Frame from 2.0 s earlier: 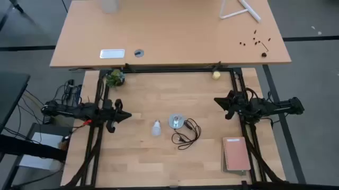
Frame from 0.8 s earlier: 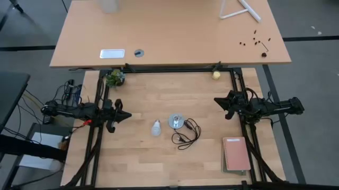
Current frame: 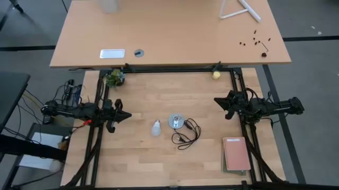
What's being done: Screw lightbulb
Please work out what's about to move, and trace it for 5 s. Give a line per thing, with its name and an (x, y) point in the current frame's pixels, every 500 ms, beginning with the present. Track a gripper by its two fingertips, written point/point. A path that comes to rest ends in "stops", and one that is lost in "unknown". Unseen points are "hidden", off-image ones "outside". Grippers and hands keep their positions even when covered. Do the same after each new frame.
robot's left gripper: (131, 115)/(131, 115) (131, 115)/(131, 115) (131, 115)/(131, 115) (131, 115)/(131, 115) (130, 113)/(130, 113) (129, 112)/(129, 112) (130, 113)/(130, 113) (131, 108)/(131, 108) (143, 113)/(143, 115) (157, 120)/(157, 124) (155, 121)/(159, 129)
robot's right gripper: (214, 99)/(214, 98) (214, 99)/(214, 98) (214, 99)/(214, 98) (214, 99)/(214, 98) (214, 99)/(214, 98) (214, 99)/(214, 98) (214, 98)/(214, 98) (215, 97)/(215, 97) (208, 106)/(208, 106) (198, 117)/(198, 112) (195, 113)/(197, 106)

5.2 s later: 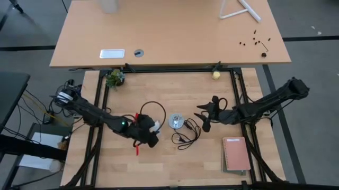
white light bulb: (156, 128) (158, 127) (160, 126) hidden (171, 122) (174, 122) stops
robot's left gripper: (155, 126)/(159, 132) (150, 127)/(155, 132) (156, 125)/(156, 133) (162, 125)/(159, 134) (165, 122)/(161, 130) (166, 120)/(160, 127) (166, 120)/(158, 129) (162, 119)/(155, 127) (162, 120)/(158, 125) (162, 119)/(160, 124) (166, 116)/(164, 122)
robot's right gripper: (194, 114)/(196, 107) (190, 116)/(193, 109) stops

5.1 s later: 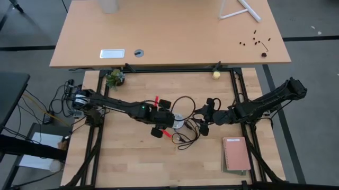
robot's left gripper: (169, 115)/(168, 121) (182, 116)/(181, 122) (181, 115)/(182, 121) (178, 113)/(179, 118) (179, 112)/(180, 117) (177, 113)/(177, 119) (177, 112)/(178, 118) (178, 114)/(178, 120) (178, 115)/(178, 122) (177, 113)/(177, 123) (170, 111)/(170, 122)
robot's right gripper: (190, 119)/(192, 112) (189, 123)/(191, 116) (185, 124)/(187, 118) (181, 117)/(183, 111) (180, 115)/(182, 109) (180, 115)/(182, 109) (180, 114)/(182, 108) (183, 122)/(185, 116) (180, 121)/(181, 115) (181, 122)/(183, 115) (183, 122)/(186, 116)

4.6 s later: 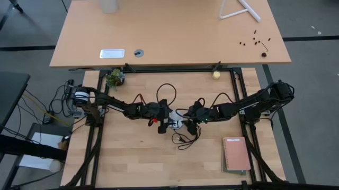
robot's left gripper: (176, 113)/(176, 123) (168, 111)/(169, 121) (167, 112)/(168, 122) (166, 122)/(167, 132) (162, 121)/(164, 129) (161, 114)/(164, 122) (166, 115)/(169, 124) (172, 114)/(175, 123) (174, 112)/(176, 122) (178, 114)/(180, 124) (178, 115)/(179, 122)
robot's right gripper: (181, 122)/(183, 115) (185, 123)/(187, 117) (188, 123)/(190, 116) (193, 124)/(195, 117) (189, 121)/(190, 113) (184, 120)/(184, 110) (177, 121)/(174, 106) (176, 121)/(173, 106) (175, 119)/(172, 105) (177, 120)/(174, 106) (177, 120)/(174, 106)

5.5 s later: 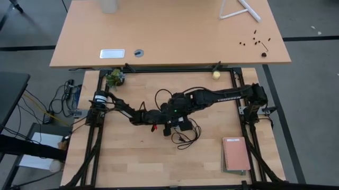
robot's right gripper: (177, 122)/(174, 109) (178, 124)/(174, 110) (176, 123)/(173, 110) (176, 122)/(173, 110) (176, 120)/(173, 110) (174, 118)/(176, 109) (172, 119)/(175, 110) (173, 122)/(175, 111) (177, 125)/(173, 111) (180, 124)/(175, 111) (183, 126)/(176, 115)

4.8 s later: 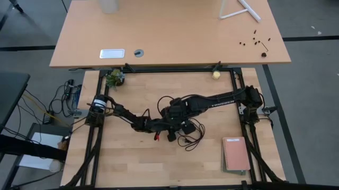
robot's right gripper: (181, 126)/(175, 113) (183, 127)/(176, 116) (181, 125)/(176, 117) (181, 127)/(177, 119) (177, 129)/(175, 119) (177, 126)/(174, 117) (180, 130)/(175, 121) (178, 127)/(176, 118) (175, 124)/(178, 116) stops

